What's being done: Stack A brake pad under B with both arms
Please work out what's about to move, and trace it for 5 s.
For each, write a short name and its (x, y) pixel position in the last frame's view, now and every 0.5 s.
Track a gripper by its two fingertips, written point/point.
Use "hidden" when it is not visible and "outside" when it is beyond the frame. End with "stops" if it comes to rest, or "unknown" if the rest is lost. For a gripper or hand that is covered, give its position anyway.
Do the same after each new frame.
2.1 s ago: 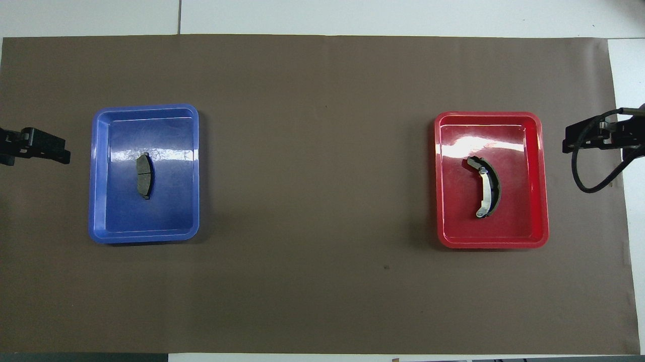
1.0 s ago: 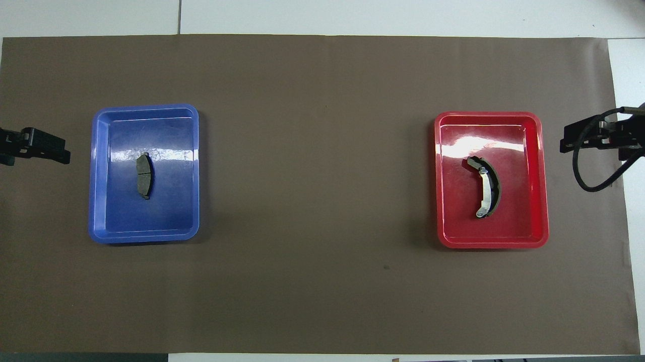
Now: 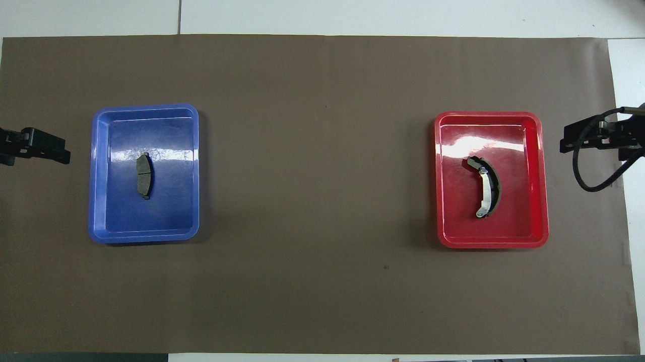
small dark brake pad: (144, 176) (144, 176) (144, 176) (144, 176) (144, 176) (144, 176) (144, 176) (144, 176) (143, 179) (193, 165) (249, 161)
robot's left gripper: (62, 157)/(10, 159) (62, 157)/(10, 159) (62, 157)/(10, 159) (63, 157)/(10, 160) (77, 146)/(27, 148) (102, 152)/(59, 155) (148, 169)/(114, 172) (160, 170)/(127, 174) (151, 183)/(136, 185) (190, 154)/(175, 155) (288, 162)/(273, 163)
robot's right gripper: (620, 154)/(565, 147) (620, 154)/(565, 147) (620, 154)/(565, 147) (620, 154)/(565, 147) (621, 154)/(565, 147) (620, 156)/(564, 148) (620, 157)/(565, 149) (621, 157)/(565, 150) (623, 158)/(568, 150) (619, 159)/(565, 151) (560, 158)/(516, 156)

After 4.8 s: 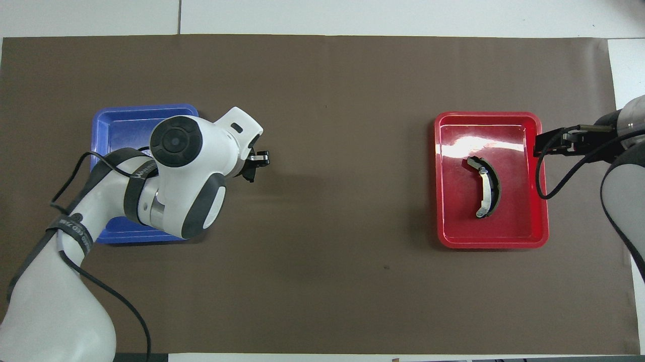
small dark brake pad: (249, 161) hidden (299, 166) (299, 166) (299, 166) (299, 166) (299, 166) (299, 166) hidden hidden hidden
curved brake shoe: (486, 186) (486, 186) (486, 186) (486, 186) (481, 183) (435, 157) (379, 147) (334, 152) (315, 157) (305, 158) (300, 160)
robot's left gripper: (255, 160)/(239, 162) (306, 169)/(291, 169) (287, 149)/(251, 153) (160, 156)/(116, 159) (70, 163)/(19, 164) (61, 165)/(9, 166) stops
robot's right gripper: (586, 157)/(537, 151) (527, 165)/(488, 168) (511, 179)/(476, 183) (499, 185)/(474, 189) (494, 183)/(479, 185) (463, 153)/(447, 156) (387, 136)/(370, 139) (347, 153)/(330, 155) (323, 154)/(307, 154) (318, 157)/(302, 158) (314, 157)/(299, 159)

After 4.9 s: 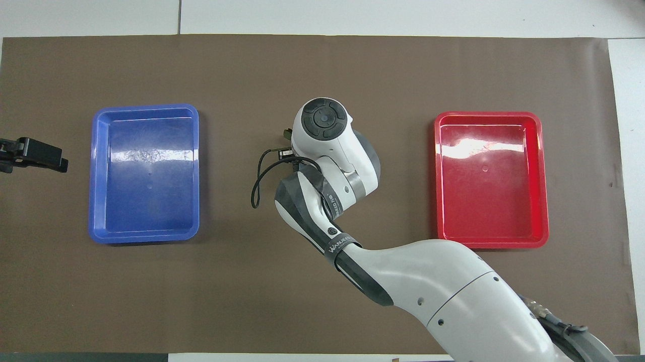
robot's right gripper: (315, 158)/(299, 159) (318, 150)/(288, 153) (333, 143)/(297, 145) (438, 103)/(398, 96) (541, 121)/(495, 113) (616, 161)/(561, 152) (620, 165)/(563, 159) (622, 165)/(565, 158) (623, 165)/(566, 157) (626, 162)/(568, 155) (615, 169)/(558, 161)

